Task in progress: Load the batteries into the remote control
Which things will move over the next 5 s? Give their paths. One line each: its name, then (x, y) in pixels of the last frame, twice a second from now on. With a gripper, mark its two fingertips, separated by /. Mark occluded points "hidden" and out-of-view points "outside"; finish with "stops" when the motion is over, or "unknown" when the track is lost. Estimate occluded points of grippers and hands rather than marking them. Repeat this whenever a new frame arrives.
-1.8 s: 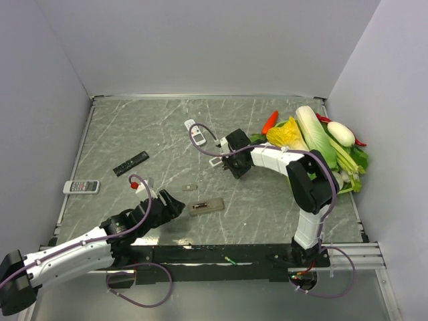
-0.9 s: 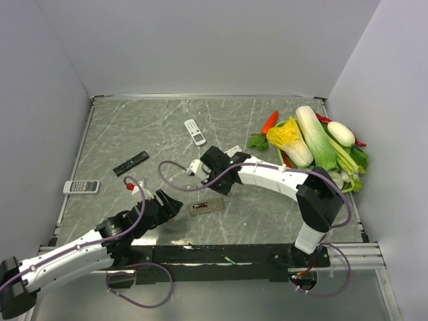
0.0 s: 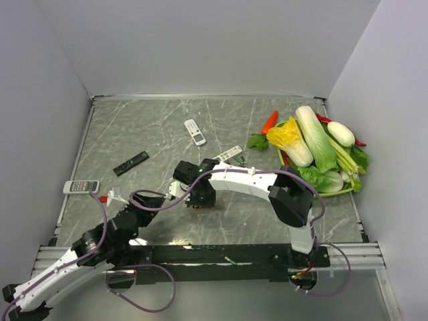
robot's left gripper: (155, 206)/(163, 197) (155, 206)/(163, 197) (155, 206)/(163, 197) (158, 207)/(167, 198) (174, 211)/(183, 206) (183, 210)/(190, 207) (185, 212)/(189, 210) stops
robot's right gripper: (210, 206)/(210, 206) (209, 207)/(209, 207) (209, 208)/(209, 205) (206, 207)/(207, 200) (213, 205)/(218, 201) (206, 204)/(208, 202) (207, 204)/(209, 203) (209, 206)/(209, 206) (208, 208)/(209, 207) (205, 201)/(208, 200) (204, 202)/(206, 201)

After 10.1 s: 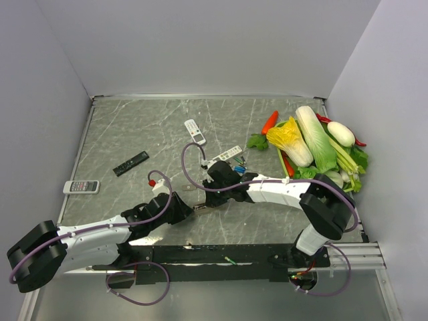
small grey battery cover: (190, 187) (190, 187) (190, 187) (190, 187) (190, 187) (190, 187) (190, 188) (194, 189) (198, 190) stops
robot's left gripper: (188, 211)/(192, 210) (188, 211)/(192, 210) (188, 210)/(193, 208) (173, 203)/(181, 199) (169, 202)/(177, 197) (170, 203)/(179, 198) (171, 202)/(179, 197) (173, 199)/(183, 194) (189, 190)/(197, 187) (190, 194)/(194, 193) (193, 195)/(193, 195)
robot's right gripper: (206, 205)/(206, 205) (206, 205)/(206, 205) (200, 208)/(202, 206) (204, 187)/(213, 180) (195, 192)/(204, 189) (192, 188)/(198, 185) (196, 186)/(196, 186) (201, 187)/(201, 187) (198, 184)/(198, 184) stops

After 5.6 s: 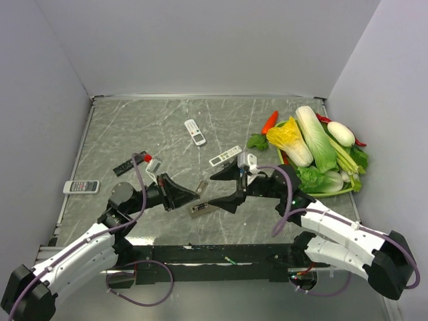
small grey battery cover: (201, 188) (205, 197) (208, 206) (209, 205) (209, 186) hidden hidden hidden hidden hidden hidden
robot's left gripper: (198, 195)/(198, 195) (200, 207)/(200, 207) (205, 210)/(205, 210) (206, 210)/(205, 212) (183, 186)/(194, 188) (136, 181)/(153, 174) (121, 183)/(140, 176) (121, 183)/(140, 176) (121, 184)/(140, 177) (117, 185)/(136, 177) (105, 189)/(121, 178)
robot's right gripper: (208, 200)/(210, 178) (211, 211)/(206, 190) (213, 215)/(204, 197) (209, 210)/(206, 206) (204, 190)/(204, 186) (197, 202)/(198, 199) (196, 203)/(197, 199) (197, 202)/(198, 199) stops

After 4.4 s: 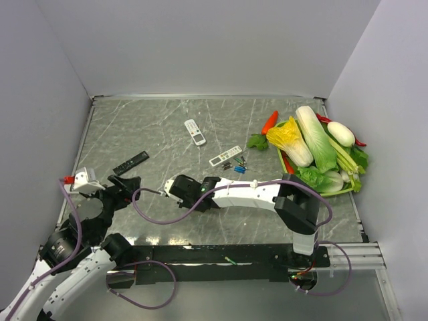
robot's left gripper: (119, 185)/(138, 177) (106, 189)/(122, 177) (104, 190)/(119, 178) (104, 190)/(118, 178) (136, 187)/(152, 177) (187, 194)/(199, 194) (196, 196)/(203, 197) (196, 189)/(202, 189) (196, 194)/(202, 194) stops
robot's right gripper: (200, 204)/(201, 200) (200, 204)/(201, 200) (199, 204)/(200, 200) (203, 204)/(203, 204) (205, 193)/(205, 193) (202, 192)/(202, 192) (203, 193)/(203, 193) (201, 195)/(201, 195) (201, 196)/(201, 196) (202, 196)/(202, 196) (201, 200)/(203, 193)

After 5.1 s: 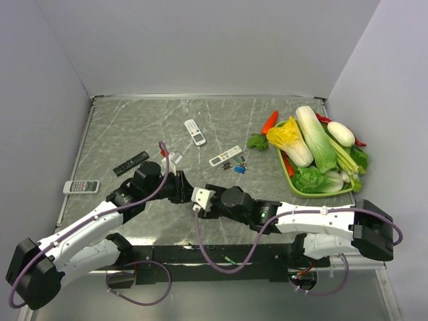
robot's left gripper: (198, 195)/(201, 195) (197, 202)/(200, 204) (198, 201)/(201, 204) (201, 206)/(203, 209) (201, 202)/(203, 206) (200, 202)/(202, 205) (194, 196)/(196, 199) (195, 199)/(197, 202) stops
robot's right gripper: (200, 204)/(205, 189) (219, 193)/(229, 179) (219, 194)/(229, 187) (218, 196)/(226, 190) (218, 196)/(226, 190) (216, 201)/(225, 191) (215, 205)/(220, 189) (216, 210)/(218, 197) (218, 202)/(219, 199) (217, 212)/(219, 198) (208, 215)/(218, 200)

